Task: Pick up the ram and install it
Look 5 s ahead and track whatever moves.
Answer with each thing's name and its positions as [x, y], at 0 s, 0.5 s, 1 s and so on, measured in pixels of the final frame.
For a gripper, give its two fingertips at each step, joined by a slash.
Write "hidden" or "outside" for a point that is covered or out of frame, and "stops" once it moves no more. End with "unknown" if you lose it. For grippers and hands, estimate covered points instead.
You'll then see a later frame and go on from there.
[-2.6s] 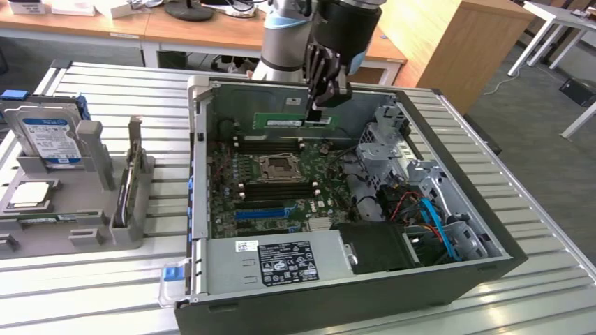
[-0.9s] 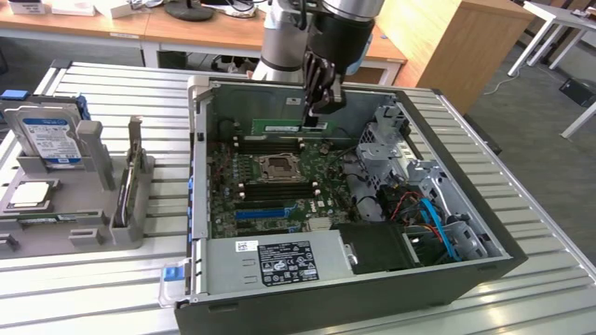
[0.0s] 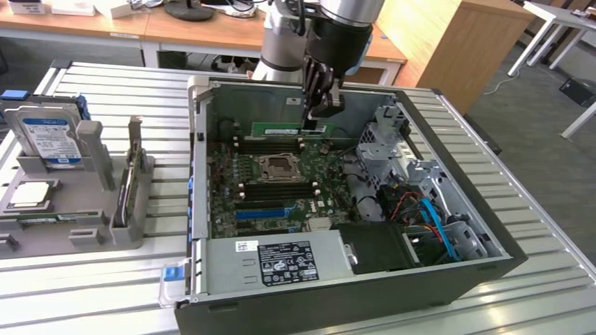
green RAM stick: [292, 130] [292, 131] [292, 132] [292, 133] [292, 134] [291, 135] [291, 136] [291, 137] [291, 139] [290, 142] [290, 143]
black robot gripper: [308, 131]/[306, 128] [308, 132]/[306, 129] [308, 133]/[306, 130] [308, 134]/[306, 130] [307, 135]/[306, 131] [307, 135]/[305, 132] [307, 137]/[305, 133] [307, 138]/[305, 135] [306, 140]/[304, 136] [306, 143]/[304, 139] [305, 144]/[304, 141]

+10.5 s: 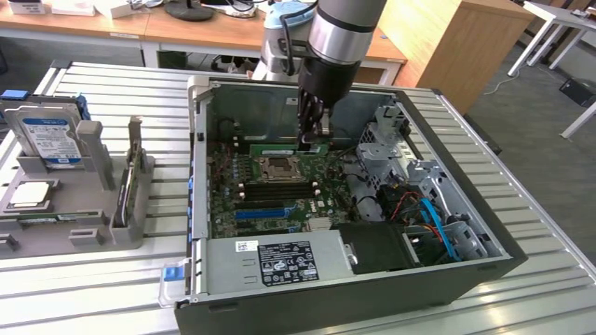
green RAM stick: [289, 151] [288, 153] [288, 156] [287, 158] [287, 160] [287, 162] [286, 163] [286, 164] stops
black robot gripper: [304, 152]/[302, 148] [303, 154]/[301, 150] [302, 157]/[301, 153] [301, 159]/[300, 155] [301, 161]/[300, 158] [301, 163]/[300, 159] [300, 164]/[299, 160] [300, 165]/[299, 161] stops

